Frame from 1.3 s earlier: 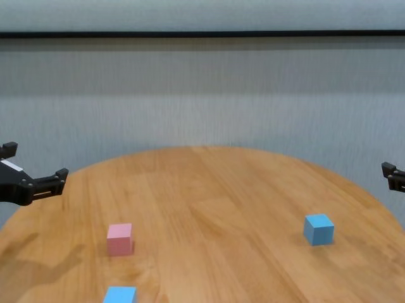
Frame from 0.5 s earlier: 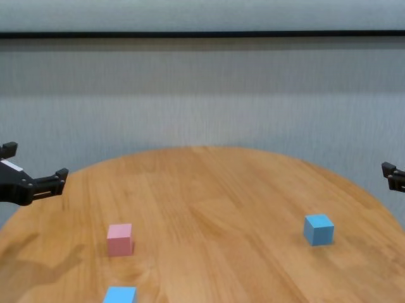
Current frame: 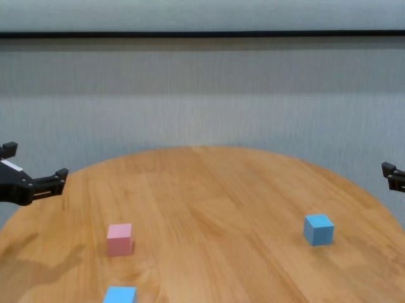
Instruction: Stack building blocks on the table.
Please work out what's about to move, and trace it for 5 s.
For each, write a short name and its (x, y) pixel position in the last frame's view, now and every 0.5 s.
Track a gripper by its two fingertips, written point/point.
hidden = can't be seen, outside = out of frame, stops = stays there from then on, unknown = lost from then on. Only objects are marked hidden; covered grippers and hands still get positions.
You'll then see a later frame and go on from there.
robot's left gripper: (12, 139)/(60, 165) (12, 139)/(60, 165) (13, 138)/(61, 164) (22, 127)/(68, 156) (26, 119)/(67, 153) (38, 125)/(70, 162) (75, 154)/(97, 192) (106, 187)/(124, 227) (120, 211)/(134, 251) (127, 226)/(139, 270) (135, 241)/(145, 290)

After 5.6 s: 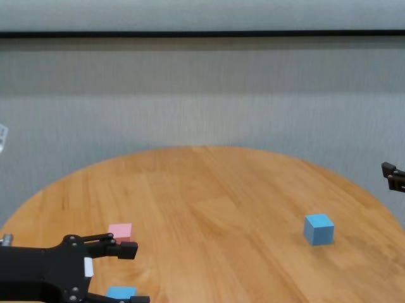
blue cube block: (120, 301) (120, 301) (120, 301) (120, 301) (120, 301) (120, 301) (120, 302) (119, 302) (118, 302) (127, 242) (157, 212)
robot's left gripper: (140, 246)/(151, 295) (139, 255)/outside (138, 261)/outside (139, 265)/outside (138, 269)/outside (138, 271)/outside (138, 280)/outside (139, 287)/outside (136, 271)/(141, 291) (146, 219)/(154, 235) (170, 178)/(180, 191)

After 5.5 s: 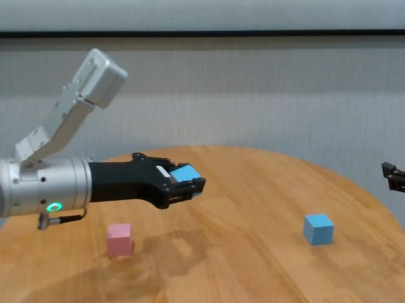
blue cube block: (186, 181) (197, 183) (208, 184) (218, 196) (222, 212) (220, 222) (215, 222) stops
robot's left gripper: (192, 164)/(203, 175) (209, 162)/(221, 173) (215, 166)/(227, 176) (220, 180)/(233, 190) (223, 196)/(236, 206) (221, 205)/(233, 216) (216, 206)/(228, 217) (212, 190)/(230, 204) (190, 149)/(218, 168) (148, 116)/(181, 136) (105, 106)/(140, 129)

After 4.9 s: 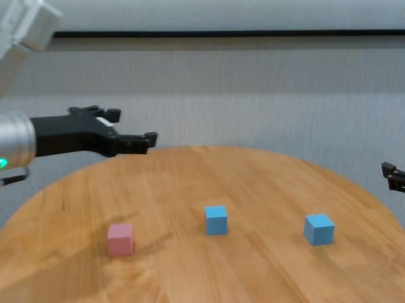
robot's left gripper: (113, 107)/(147, 129) (87, 103)/(121, 127) stops
robot's right gripper: (383, 166)/outside (381, 166)/outside (361, 170)/outside (335, 172)/(381, 159) (322, 181)/(368, 172) (311, 197)/(358, 187) (307, 210)/(354, 200) (304, 218)/(350, 208) (300, 221)/(346, 211) (296, 221)/(342, 212) (293, 223)/(338, 214)

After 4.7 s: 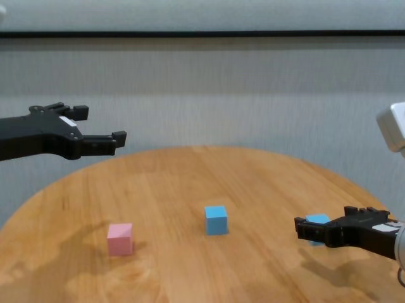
blue cube block: (318, 230) (318, 230) (318, 230) (318, 230) (318, 230) (318, 230) (318, 230) (318, 230) (318, 230) (318, 230) (314, 220)
robot's right gripper: (295, 222)/(340, 213) (293, 225)/(338, 215) (291, 226)/(336, 216) (289, 226)/(333, 216) (290, 228)/(334, 216) (290, 228)/(333, 216) (288, 228)/(331, 215) (290, 227)/(331, 215) (294, 224)/(325, 216) (301, 222)/(321, 217) (296, 204)/(312, 200)

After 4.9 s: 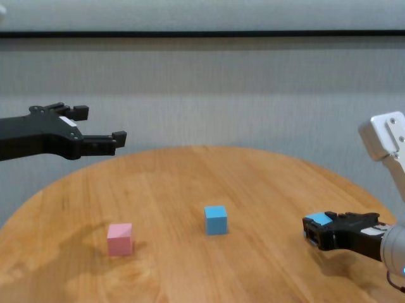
blue cube block: (319, 229) (293, 185) (260, 178) (234, 181) (224, 187) (218, 192) (217, 194) (216, 196) stops
robot's right gripper: (299, 210)/(315, 206) (276, 178)/(291, 173) (243, 169)/(258, 164) (218, 174)/(232, 170) (209, 182)/(223, 177) (203, 187)/(217, 181) (202, 189)/(215, 183) (201, 191)/(215, 185) (201, 193)/(215, 187) stops

